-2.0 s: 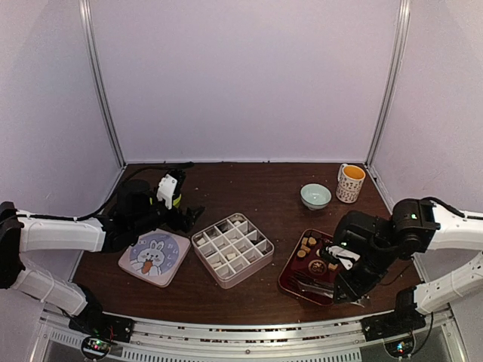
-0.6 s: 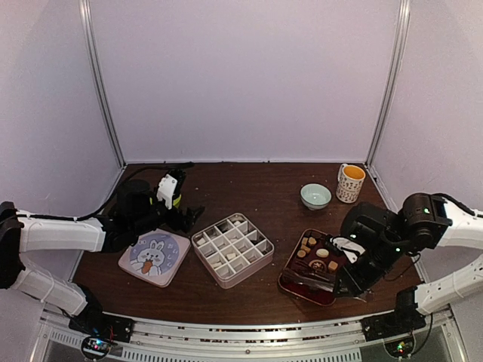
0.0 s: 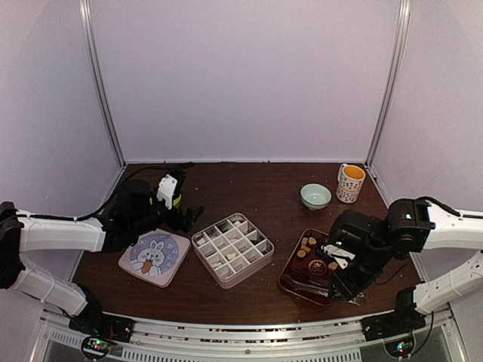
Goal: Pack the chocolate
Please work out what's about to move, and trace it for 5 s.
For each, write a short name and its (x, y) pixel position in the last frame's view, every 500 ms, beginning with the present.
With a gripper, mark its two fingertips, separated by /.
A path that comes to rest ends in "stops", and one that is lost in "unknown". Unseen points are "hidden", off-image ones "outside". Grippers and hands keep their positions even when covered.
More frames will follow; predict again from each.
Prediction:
metal tongs: (321, 289) (319, 281) (304, 266) (280, 264) (278, 266) (286, 265) (321, 274) (329, 275) (327, 269) (326, 266) (323, 259)
dark chocolate piece: (288, 280) (285, 269) (266, 250) (241, 249) (237, 258) (238, 268) stops
round caramel-coloured chocolate: (301, 254) (301, 254) (301, 254) hidden hidden hidden (301, 254) (301, 254) (301, 253) (299, 251) (291, 241)
robot's right gripper: (330, 299)/(337, 294) (329, 292)/(334, 288) (313, 273)/(319, 270) (286, 276)/(292, 273) (282, 279)/(291, 274) (295, 277)/(304, 272) (338, 289)/(347, 285) (334, 285)/(342, 283) (330, 283)/(339, 281) (330, 276)/(337, 275) (329, 268)/(335, 267)

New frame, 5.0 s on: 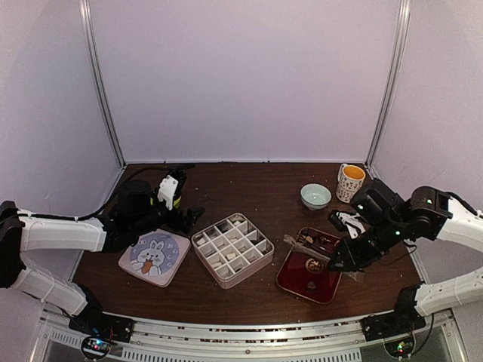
metal tongs: (323, 258) (292, 265) (275, 273) (270, 274) (281, 256) (310, 228) (329, 223) (331, 220) (333, 219) (336, 219) (342, 221)
pink tin box with dividers: (232, 250) (232, 250) (232, 250) (232, 250) (232, 250) (232, 250) (232, 250) (232, 250) (232, 246) (232, 243) (232, 240)
dark chocolate piece: (239, 268) (239, 268) (239, 268) (239, 268) (239, 268) (239, 268) (239, 268) (239, 268) (241, 264) (244, 259) (246, 255)
round caramel-coloured chocolate: (290, 241) (250, 250) (233, 261) (227, 269) (226, 275) (226, 275) (226, 275) (226, 275) (229, 271) (234, 267) (236, 264)
robot's left gripper: (181, 194)/(204, 210) (181, 194)/(204, 210) (181, 194)/(204, 210) (181, 194)/(204, 210) (181, 194)/(204, 210) (183, 193)/(206, 209) (201, 196)/(217, 207) (200, 214)/(213, 223) (200, 222)/(210, 229) (206, 226)/(209, 229) (204, 225)/(204, 225)
robot's right gripper: (328, 269)/(334, 267) (299, 278)/(304, 275) (282, 288)/(288, 285) (277, 287)/(284, 282) (283, 268)/(291, 264) (319, 239)/(327, 238) (330, 239)/(338, 239) (331, 232)/(339, 232) (333, 233)/(341, 233) (333, 233)/(341, 233) (340, 233)/(348, 233)

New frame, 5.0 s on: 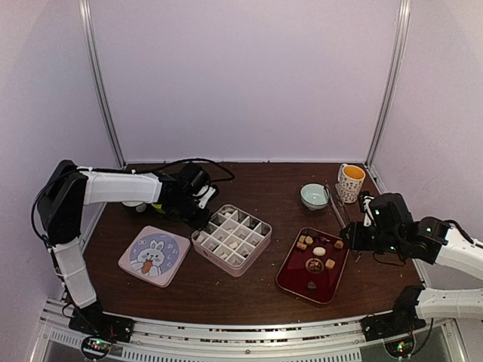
metal tongs: (343, 221) (354, 234) (358, 241) (359, 246) stops
pink tin box with dividers: (232, 240) (229, 238) (229, 238) (229, 238) (229, 238) (229, 238) (229, 238) (229, 238) (229, 238) (233, 230) (236, 224)
robot's left gripper: (204, 225)/(204, 225) (195, 227)/(201, 229) (186, 219)/(197, 221) (171, 212)/(189, 216) (157, 215)/(182, 220) (127, 223)/(155, 223) (126, 229)/(150, 224) (127, 231)/(151, 225) (130, 234)/(153, 230) (122, 237)/(147, 232) (119, 244)/(145, 241)
robot's right gripper: (341, 233)/(349, 234) (350, 244)/(358, 246) (355, 250)/(364, 252) (351, 260)/(362, 264) (348, 246)/(365, 251) (320, 235)/(337, 239) (228, 262)/(246, 260) (201, 275)/(214, 271) (212, 266)/(213, 266) (230, 252)/(230, 252) (232, 246)/(236, 245)

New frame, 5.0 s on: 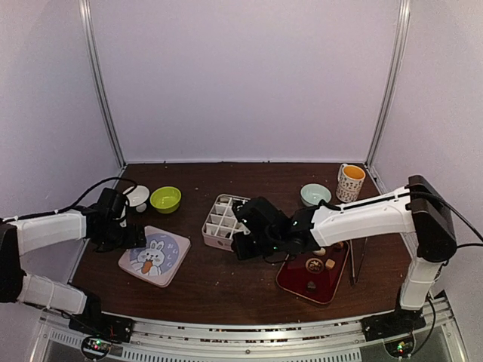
pink lid with bunny picture: (155, 256) (156, 256) (163, 258) (178, 265) (186, 271) (187, 271) (187, 271) (188, 274) (191, 277) (194, 280) (198, 282)
robot's left gripper: (119, 244)/(145, 241) (128, 242)/(154, 240) (146, 239)/(166, 237) (156, 247)/(174, 243) (161, 258)/(180, 253) (158, 258)/(178, 255) (165, 255)/(182, 252) (166, 258)/(179, 255) (162, 266)/(175, 262) (167, 270)/(178, 264) (158, 273)/(173, 269)
robot's right gripper: (233, 247)/(237, 246) (222, 250)/(227, 249) (215, 256)/(224, 254) (216, 266)/(232, 269) (215, 271)/(234, 278) (206, 273)/(223, 282) (201, 271)/(217, 282) (205, 272)/(219, 282) (207, 272)/(221, 282) (208, 266)/(223, 275) (216, 267)/(235, 274)

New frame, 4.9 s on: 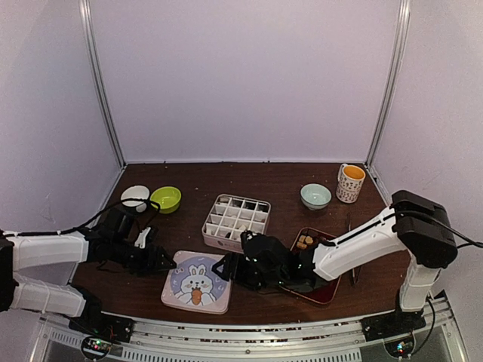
pink lid with bunny picture: (198, 282) (198, 282) (197, 282) (196, 282) (195, 282) (196, 281) (196, 280) (197, 276) (197, 271) (193, 263) (190, 244)
robot's left gripper: (162, 270)/(176, 266) (160, 275)/(176, 272) (164, 282)/(181, 279) (163, 284)/(181, 281) (153, 291)/(172, 288) (160, 293)/(178, 288) (161, 292)/(174, 287) (173, 286)/(180, 281) (174, 279)/(176, 277) (171, 271)/(172, 271) (165, 249)/(166, 248)
robot's right gripper: (214, 268)/(231, 275) (215, 274)/(234, 281) (219, 280)/(233, 285) (223, 286)/(232, 289) (226, 288)/(228, 289) (225, 288)/(227, 289) (226, 287)/(228, 288) (227, 288)/(230, 290) (229, 288)/(233, 291) (236, 270)/(241, 274) (241, 249)/(251, 254)

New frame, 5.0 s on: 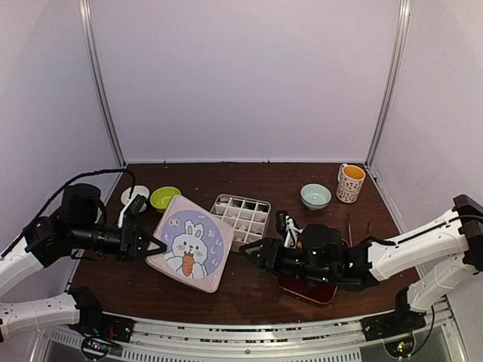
pink lid with bunny picture: (190, 244) (216, 200) (228, 171) (234, 165) (236, 175) (237, 187) (239, 198) (237, 209) (235, 215) (239, 214) (241, 215)
robot's left gripper: (165, 249)/(166, 248) (188, 203)/(189, 202) (197, 176)/(197, 175) (197, 174)/(196, 173) (205, 185)/(205, 181) (209, 200)/(217, 196) (209, 205)/(219, 202) (208, 217)/(216, 214) (206, 221)/(214, 218) (210, 219)/(216, 217) (212, 217)/(218, 215)
robot's right gripper: (241, 249)/(251, 254) (267, 211)/(276, 221) (275, 182)/(281, 190) (268, 185)/(270, 189) (270, 184)/(271, 185) (264, 198)/(266, 199) (262, 205)/(263, 207) (255, 215)/(257, 216) (253, 221)/(254, 223) (256, 223)/(261, 226) (257, 222)/(268, 226)

